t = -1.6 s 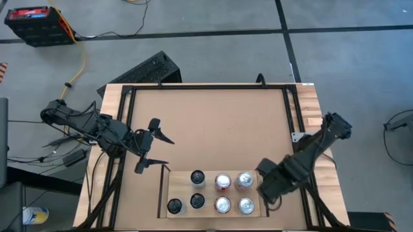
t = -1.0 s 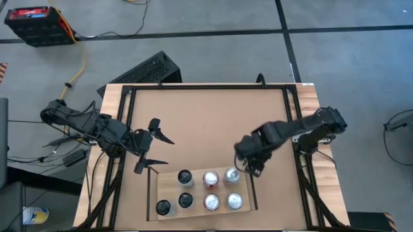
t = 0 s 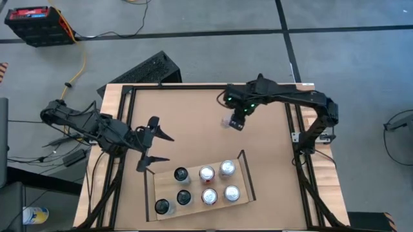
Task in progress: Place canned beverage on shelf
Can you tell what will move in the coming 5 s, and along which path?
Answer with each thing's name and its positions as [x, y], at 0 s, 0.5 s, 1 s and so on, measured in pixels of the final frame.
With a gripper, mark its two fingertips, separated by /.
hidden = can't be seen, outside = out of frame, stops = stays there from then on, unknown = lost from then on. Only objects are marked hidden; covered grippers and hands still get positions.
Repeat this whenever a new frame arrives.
clear bottle with black cap: [228, 119] [231, 120] [234, 122] [237, 123] [237, 123] [237, 123] [237, 123] [237, 123] [237, 123] [238, 121] [237, 113]
robot's left gripper: [175, 142]/[170, 160] [176, 139]/[172, 156] [175, 140]/[171, 158] [177, 138]/[173, 156] [198, 125]/[194, 141] [234, 107]/[232, 120] [248, 110]/[246, 123] [244, 113]/[241, 125] [243, 114]/[241, 124] [244, 114]/[243, 122] [243, 102]/[243, 113]
robot's right gripper: [235, 120]/[240, 110] [238, 125]/[242, 115] [236, 128]/[241, 115] [244, 128]/[249, 114] [250, 133]/[259, 120] [254, 149]/[262, 136] [257, 152]/[264, 139] stops

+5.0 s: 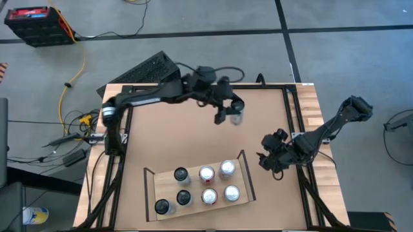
clear bottle with black cap: [237, 113] [202, 128] [170, 143] [160, 160] [161, 174] [162, 180] stops
robot's left gripper: [243, 102]/[243, 113] [212, 112]/[211, 125] [176, 128]/[175, 141] [162, 146]/[162, 158] [162, 163]/[163, 175] [164, 174]/[166, 186] [165, 176]/[167, 188] [164, 176]/[167, 190] [164, 174]/[167, 190] [168, 174]/[169, 191] [171, 163]/[173, 181]
robot's right gripper: [256, 152]/[263, 139] [254, 149]/[262, 138] [252, 148]/[262, 137] [250, 145]/[260, 136] [250, 144]/[260, 134] [250, 145]/[260, 136] [250, 146]/[260, 137] [250, 147]/[260, 138] [242, 154]/[249, 143] [241, 150]/[248, 139] [239, 156]/[241, 143]

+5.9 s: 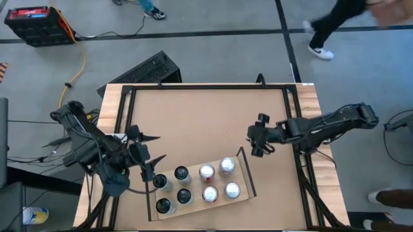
clear bottle with black cap: [163, 182] [163, 182] [163, 183] [163, 185] [163, 186] [163, 188] [163, 188] [163, 188] [163, 190] stops
wooden shelf with black handles: [200, 187] [200, 187] [200, 187] [199, 192] [199, 197] [198, 200] [198, 200] [198, 200] [199, 202] stops
clear bottle with black cap: [183, 175] [183, 175] [183, 176] [183, 179] [184, 183] [185, 186] [185, 186] [185, 186] [185, 187] stops
clear bottle with black cap: [166, 206] [166, 206] [165, 207] [163, 209] [161, 211] [160, 213] [160, 213] [160, 213] [161, 215] stops
clear bottle with black cap: [185, 197] [185, 197] [185, 198] [184, 201] [182, 206] [181, 209] [181, 209] [181, 209] [182, 210] stops
red and silver can: [207, 173] [207, 173] [207, 174] [208, 179] [209, 186] [209, 189] stops
silver can: [226, 167] [226, 167] [226, 168] [228, 175] [230, 184] [231, 189] stops
red and silver can: [210, 195] [210, 195] [210, 196] [209, 202] [207, 209] [206, 213] stops
silver can: [232, 191] [232, 191] [232, 192] [231, 200] [230, 210] [230, 215] stops
robot's left gripper: [163, 141]/[167, 157] [158, 127]/[163, 144] [156, 124]/[162, 140] [156, 125]/[162, 141] [156, 125]/[162, 142] [155, 122]/[160, 138] [156, 136]/[158, 148] [157, 162]/[156, 168] [156, 168]/[155, 169] [160, 155]/[160, 155] [151, 127]/[151, 127]
robot's right gripper: [246, 139]/[248, 130] [238, 132]/[238, 132] [237, 148]/[237, 148] [243, 160]/[243, 160] [249, 174]/[249, 174] [252, 148]/[252, 148] [254, 141]/[254, 141] [253, 141]/[253, 141] [253, 141]/[253, 141] [253, 137]/[253, 137] [260, 119]/[260, 119]

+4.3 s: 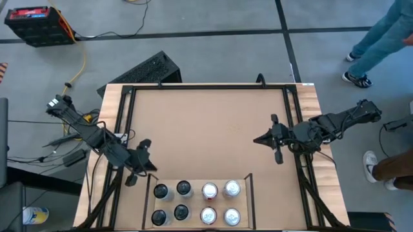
robot's left gripper: [157, 172]/[157, 173] [153, 131]/[153, 131] [151, 132]/[151, 132] [156, 151]/[156, 151] [161, 150]/[161, 150] stops
robot's right gripper: [253, 141]/[253, 141] [259, 124]/[259, 123] stops

